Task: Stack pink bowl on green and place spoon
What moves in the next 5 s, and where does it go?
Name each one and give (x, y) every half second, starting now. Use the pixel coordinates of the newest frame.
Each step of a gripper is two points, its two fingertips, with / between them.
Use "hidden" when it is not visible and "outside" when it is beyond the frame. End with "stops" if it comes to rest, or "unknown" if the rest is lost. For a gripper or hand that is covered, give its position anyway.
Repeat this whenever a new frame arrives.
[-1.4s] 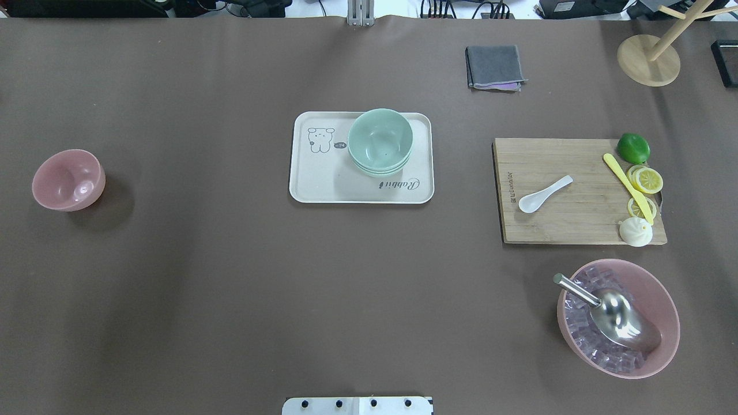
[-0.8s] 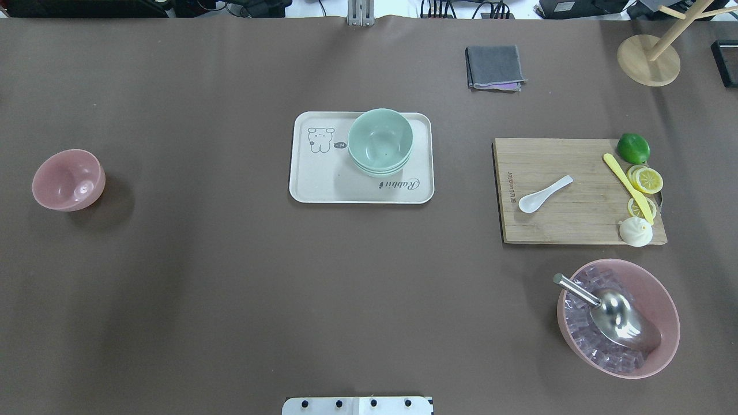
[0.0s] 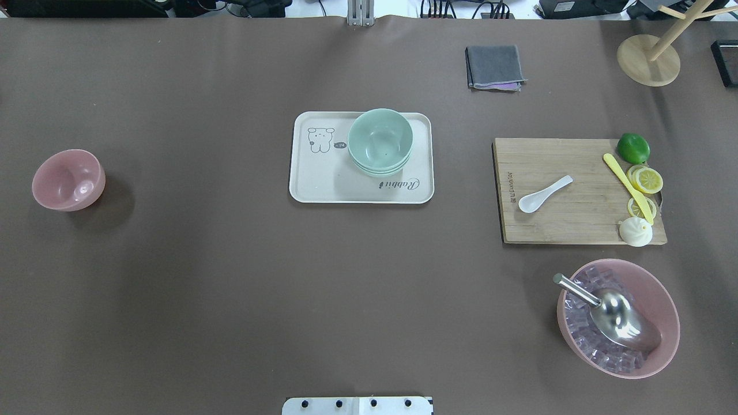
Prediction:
small pink bowl: (68, 180) (68, 180) (68, 180) (68, 180) (66, 177) (69, 174) (97, 168) (162, 154) (226, 140) (277, 134) (319, 133)
robot's left gripper: outside outside outside/(34, 156) (14, 159)/(48, 169) (36, 164)/(45, 167) (41, 164)/(44, 165) (54, 160)/(55, 160) (94, 134)/(95, 134) (192, 133)/(194, 132) (299, 150)/(301, 149) (341, 138)/(343, 138)
robot's right gripper: outside (692, 162)/(728, 149) (647, 177)/(686, 166) (644, 177)/(683, 166) stops

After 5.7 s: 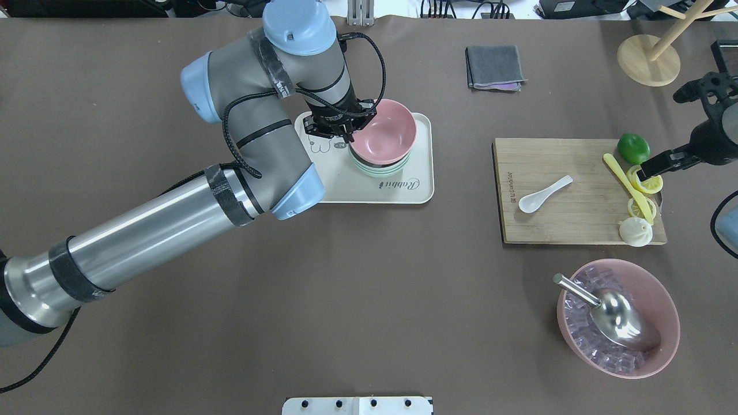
robot's left gripper: (347, 138)/(349, 137) (347, 139)/(349, 139) (348, 144)/(349, 144) (348, 144)/(352, 144) (324, 139)/(364, 133) (238, 131)/(278, 128) (85, 117)/(118, 123) outside outside stops
robot's right gripper: (640, 176)/(679, 164) (640, 176)/(679, 165) (640, 176)/(679, 165) (640, 176)/(679, 165) (639, 175)/(678, 164) (630, 170)/(670, 161) (607, 168)/(651, 171) (565, 174)/(607, 187) (538, 171)/(575, 190) (540, 171)/(572, 188) (543, 176)/(563, 187)

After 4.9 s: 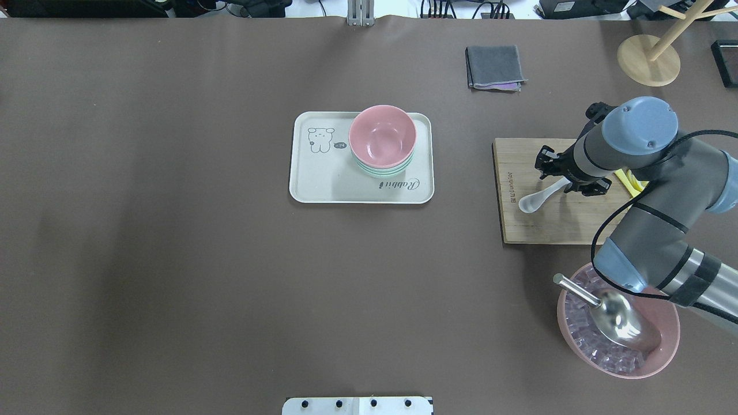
white ceramic spoon: (543, 195) (542, 194) (540, 193) (540, 197) (495, 170) (447, 141) (402, 116) (387, 124) stops
robot's right gripper: (541, 174)/(566, 188) (542, 178)/(560, 188) (543, 179)/(558, 188) (545, 180)/(548, 181) (515, 144)/(517, 145) (455, 107)/(458, 108) (405, 97)/(408, 99) (393, 106)/(396, 108) (377, 106)/(396, 115) (384, 88)/(423, 107) (467, 59)/(509, 75)

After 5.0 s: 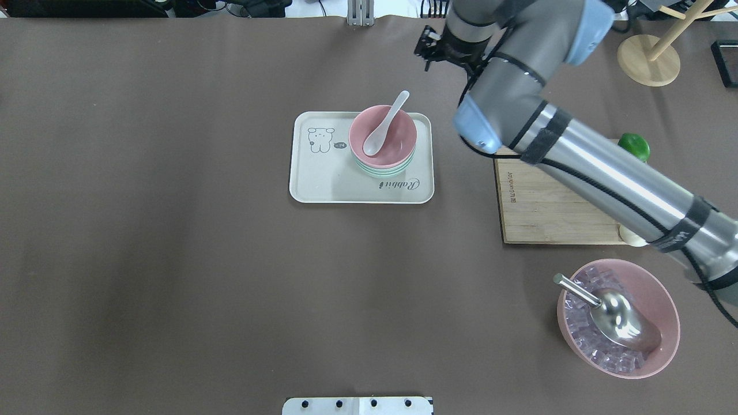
robot's right gripper: (479, 58)/(521, 73) (625, 60)/(671, 66) outside outside outside outside outside stops

